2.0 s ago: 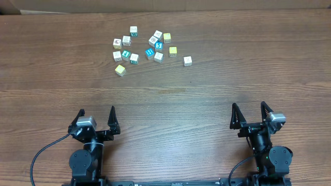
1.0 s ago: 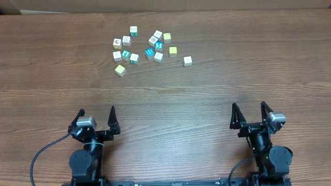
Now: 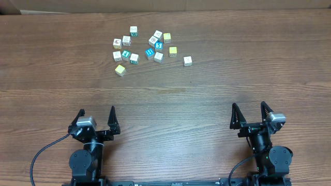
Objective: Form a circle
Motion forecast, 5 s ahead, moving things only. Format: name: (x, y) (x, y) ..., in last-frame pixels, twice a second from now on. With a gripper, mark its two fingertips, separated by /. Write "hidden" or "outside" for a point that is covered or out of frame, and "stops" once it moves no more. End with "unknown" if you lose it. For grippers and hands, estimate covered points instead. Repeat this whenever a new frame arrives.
robot's left gripper: (84, 111)/(111, 108) (84, 111)/(111, 108) (84, 111)/(111, 108) (84, 111)/(111, 108) (84, 111)/(111, 108) (85, 108)/(112, 106) (75, 107)/(106, 105) (52, 30)/(91, 28) (89, 34)/(115, 29) (110, 45)/(115, 43) (105, 50)/(115, 47)

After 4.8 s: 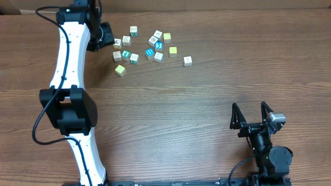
white letter block: (117, 56) (117, 56) (117, 56) (117, 56) (117, 57) (117, 57) (116, 57) (110, 65) (124, 86) (124, 82) (126, 78)
robot's left gripper: (102, 46)/(113, 42) (108, 52)/(116, 50) (110, 55)/(121, 51) (111, 54)/(120, 52) (112, 57)/(120, 54) (113, 57)/(120, 55) (114, 57)/(118, 55) (110, 64)/(114, 63) (122, 85)/(126, 85) (119, 69)/(123, 69) (125, 79)/(129, 78)

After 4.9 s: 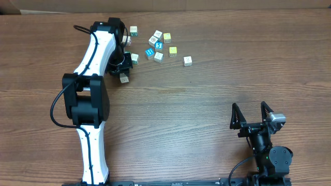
white letter block: (124, 78) (135, 79) (142, 81) hidden hidden hidden hidden hidden hidden hidden hidden
robot's left gripper: (123, 78)/(127, 77) (133, 76)/(137, 75) (143, 80)/(148, 80) (147, 84)/(152, 84) (148, 91)/(152, 90) (147, 88)/(151, 88) (149, 89)/(153, 88) (149, 91)/(153, 90) (148, 89)/(152, 88) stops

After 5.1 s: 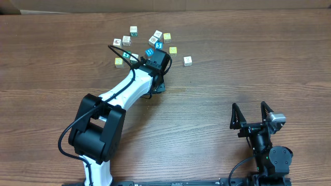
robot's left gripper: (146, 89)/(154, 88) (140, 80)/(156, 78) (117, 32)/(132, 27) (113, 52)/(126, 48) (109, 64)/(124, 61) (113, 64)/(124, 63) (115, 63)/(124, 62) stops

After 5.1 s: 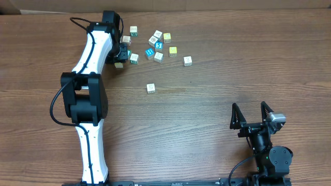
robot's left gripper: (115, 62)/(122, 61) (114, 64)/(126, 62) (118, 64)/(125, 63) (114, 59)/(121, 57) (129, 77)/(150, 74) (143, 91)/(161, 90) (146, 90)/(157, 88) (148, 91)/(152, 90) (147, 91)/(151, 89) (147, 88)/(152, 85) (143, 91)/(154, 84)

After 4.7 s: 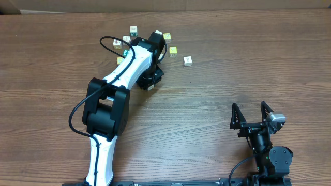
teal number 4 block: (127, 55) (127, 55) (127, 55) (127, 55) (127, 55) (127, 55) (127, 55) (126, 55) (122, 49) (113, 50) (114, 63)
robot's left gripper: (145, 90)/(153, 85) (142, 88)/(155, 80) (125, 53)/(140, 46) (108, 41)/(122, 37) (116, 48)/(128, 45) (120, 53)/(132, 51) (121, 52)/(132, 51) (124, 53)/(130, 52) (120, 43)/(125, 43) (111, 45)/(116, 45) (118, 61)/(122, 61)

